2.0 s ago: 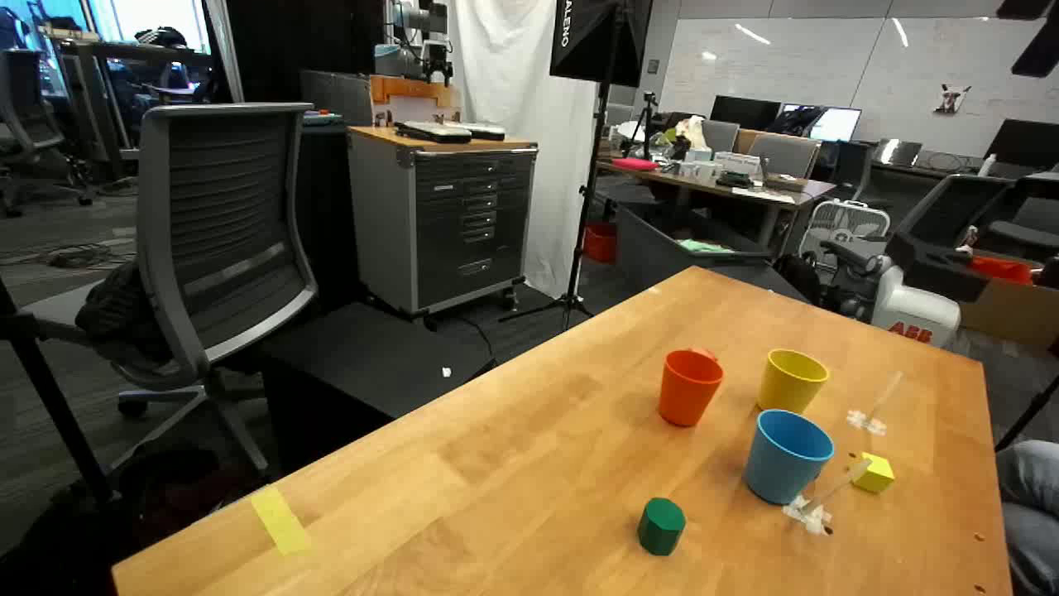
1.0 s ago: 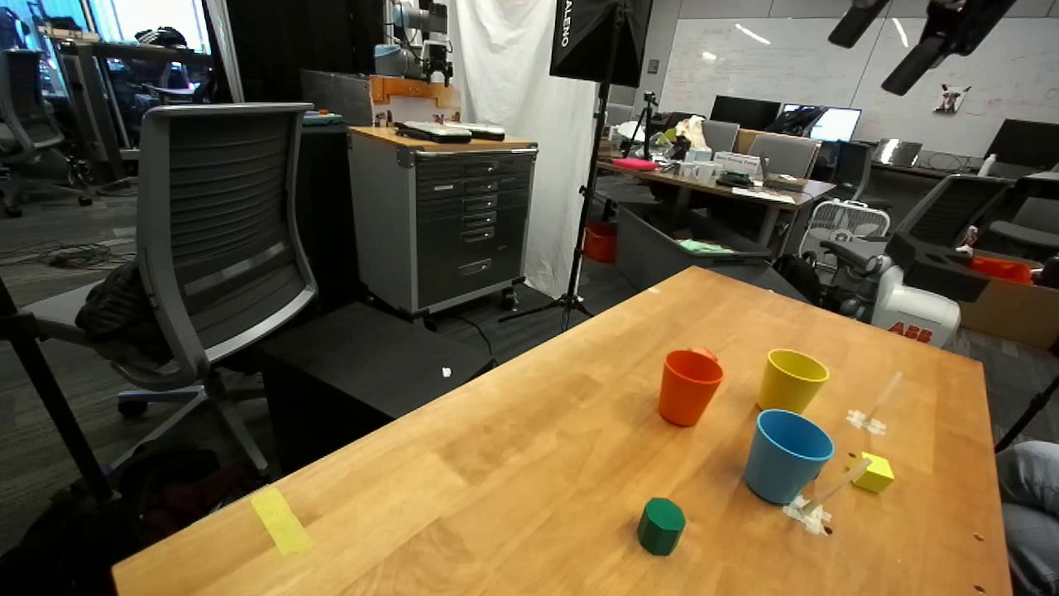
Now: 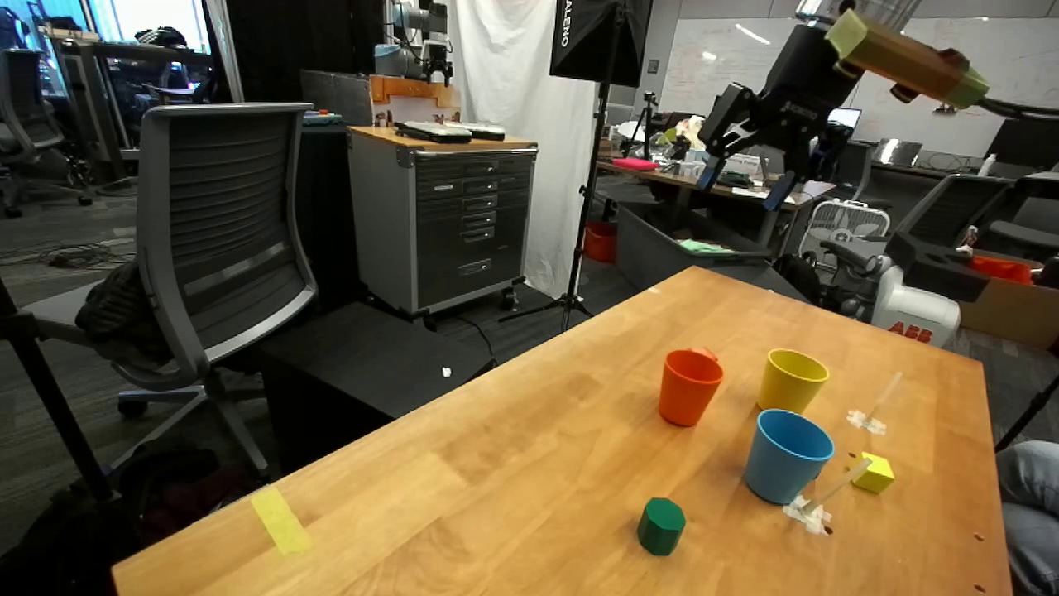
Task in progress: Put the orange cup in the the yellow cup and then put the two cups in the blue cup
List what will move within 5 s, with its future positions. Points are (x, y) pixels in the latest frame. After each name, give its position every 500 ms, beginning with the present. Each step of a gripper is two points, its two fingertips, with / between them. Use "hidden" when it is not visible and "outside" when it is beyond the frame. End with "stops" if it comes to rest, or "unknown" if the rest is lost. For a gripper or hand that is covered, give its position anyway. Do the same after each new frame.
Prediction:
orange cup: (688, 387) (688, 387) (688, 387) (688, 387) (688, 387) (688, 387) (684, 389) (681, 386) (699, 364) (753, 313) (806, 306)
gripper: (768, 208)/(706, 191) (743, 231)/(683, 219) (738, 232)/(678, 220) (735, 262)/(676, 254) (718, 334)/(661, 334) (688, 370)/(632, 375) (668, 393)/(638, 397) (657, 395)/(653, 395) (673, 376)/(671, 376) (727, 317)/(724, 317) (783, 313)/(780, 314)

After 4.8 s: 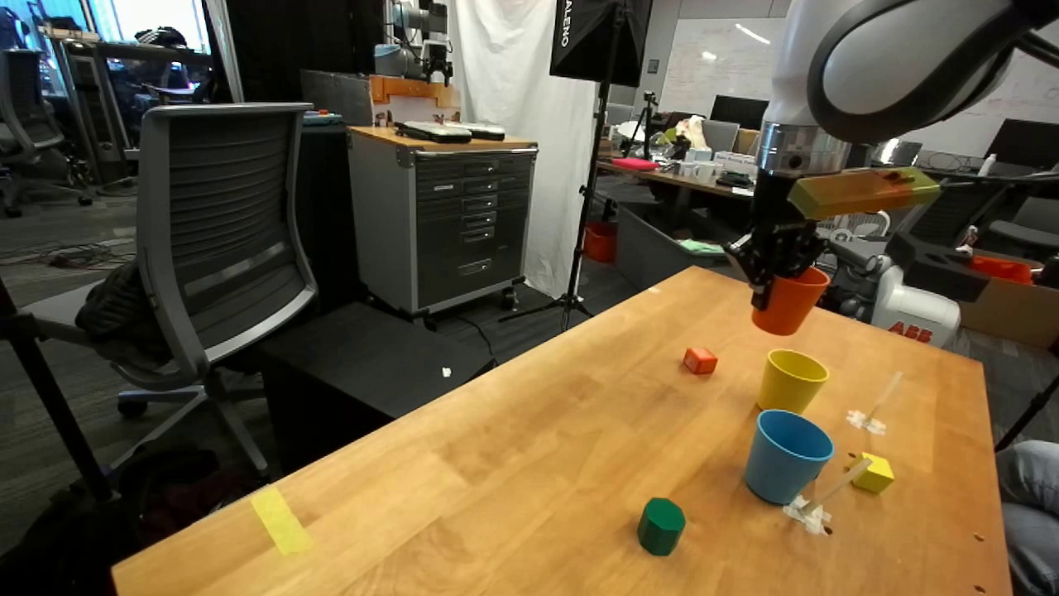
orange cup: (789, 298) (829, 319) (825, 330) (819, 342) (809, 352) (801, 360) (797, 373) stops
gripper: (763, 306)/(760, 307) (803, 327)/(800, 327) (802, 333)/(799, 333) (796, 352)/(793, 353) (783, 363)/(780, 364) (785, 356)/(764, 364) (794, 345)/(748, 362) (796, 364)/(750, 383) (784, 387)/(758, 399) (772, 394)/(769, 395) (773, 394)/(769, 396)

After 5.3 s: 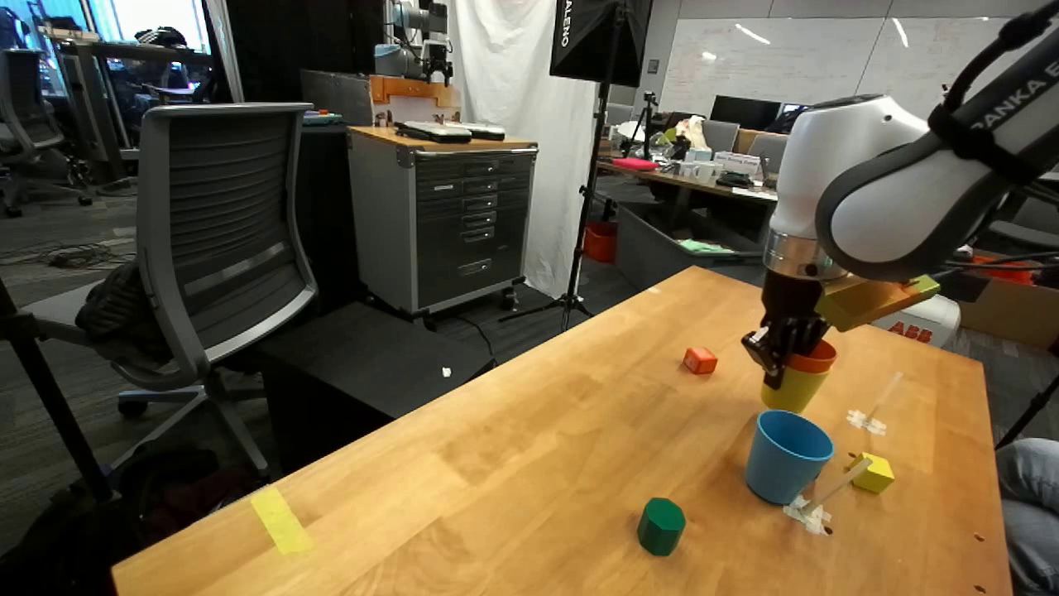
orange cup: (801, 366) (804, 364) (807, 361) (813, 364) (818, 387) (823, 411) (807, 416) (808, 428) stops
yellow cup: (794, 377) (794, 376) (794, 375) (798, 379) (806, 401) (814, 423) (799, 429) (800, 441) stops
gripper: (776, 383)/(773, 385) (779, 341)/(776, 342) (771, 348)/(767, 350) (778, 384)/(775, 387) (789, 411)/(786, 414) (795, 437)/(792, 440) (776, 436)/(773, 439) (782, 425)/(759, 447) (796, 417)/(759, 453) (801, 420)/(770, 456) (804, 402)/(774, 436)

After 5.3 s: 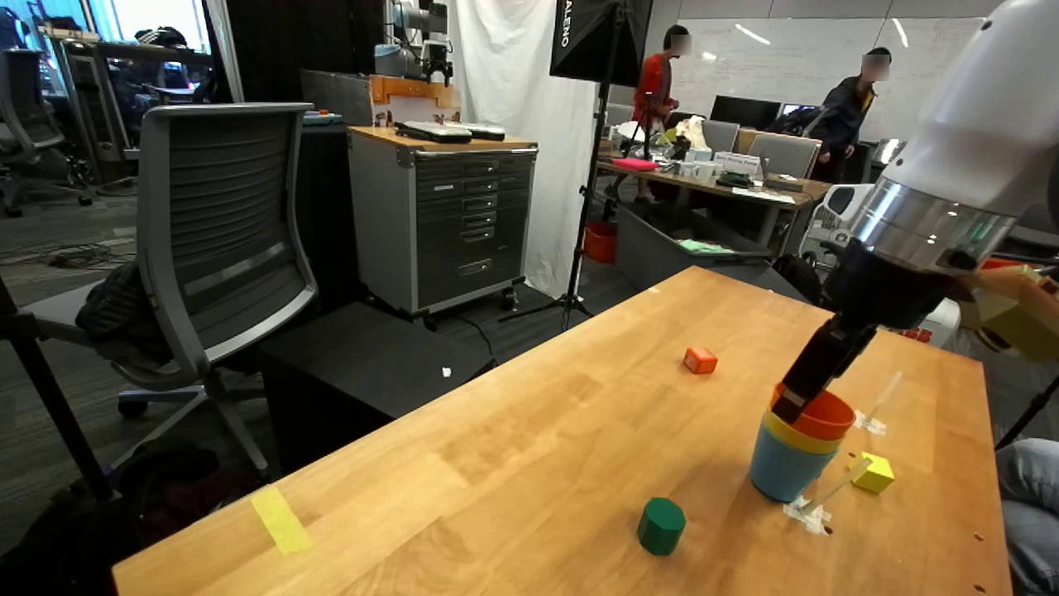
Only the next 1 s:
gripper: (812, 384)/(783, 417) (838, 381)/(823, 419) (846, 384)/(833, 423)

